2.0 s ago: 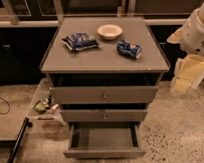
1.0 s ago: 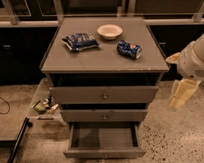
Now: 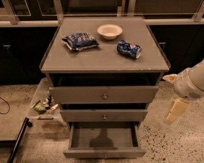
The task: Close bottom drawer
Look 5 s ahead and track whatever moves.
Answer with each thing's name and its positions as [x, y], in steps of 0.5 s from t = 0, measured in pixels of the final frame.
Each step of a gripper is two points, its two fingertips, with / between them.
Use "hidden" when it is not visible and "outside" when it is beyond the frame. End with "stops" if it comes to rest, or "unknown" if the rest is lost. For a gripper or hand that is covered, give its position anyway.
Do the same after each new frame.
robot gripper: [163, 78]/[167, 123] [161, 89]/[164, 130] [159, 99]/[162, 138] [156, 110]/[158, 135] [152, 121]/[153, 133] [149, 129]/[150, 132] [146, 131]/[147, 134] [142, 135]/[143, 137] [142, 136]/[142, 141] [140, 141]/[140, 144] [137, 143]/[137, 145]

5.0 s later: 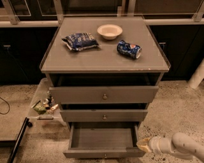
robot gripper: [137, 143]/[137, 145] [130, 149]/[131, 151] [127, 150]/[127, 153] [125, 150]/[126, 152] [125, 150]/[126, 152] [124, 152]/[124, 154] [123, 153]/[123, 155] [121, 155]/[122, 157] [120, 156]/[121, 159] [120, 156]/[121, 160] [120, 153]/[122, 162]

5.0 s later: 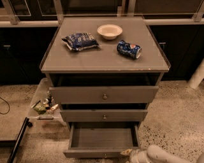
gray wooden drawer with knob: [105, 139] [105, 135] [105, 131] [104, 129] [104, 129] [104, 129] [104, 129] [104, 127] [104, 123] stops
robot gripper: [120, 153]/[122, 162] [122, 147]/[124, 158] [121, 142]/[121, 145] [121, 139]/[121, 141] [121, 139]/[121, 141] [121, 139]/[121, 141] [121, 139]/[121, 141] [122, 135]/[122, 149] [124, 126]/[124, 153] [122, 130]/[121, 149] [120, 137]/[120, 142]

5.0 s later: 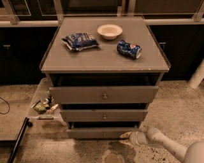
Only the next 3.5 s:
robot gripper: [120, 137]/[120, 142] [119, 135]/[119, 138] [119, 134]/[120, 137] [119, 135]/[119, 137] [119, 133]/[120, 144] [120, 129]/[123, 151] [120, 128]/[123, 152] [124, 132]/[128, 160]

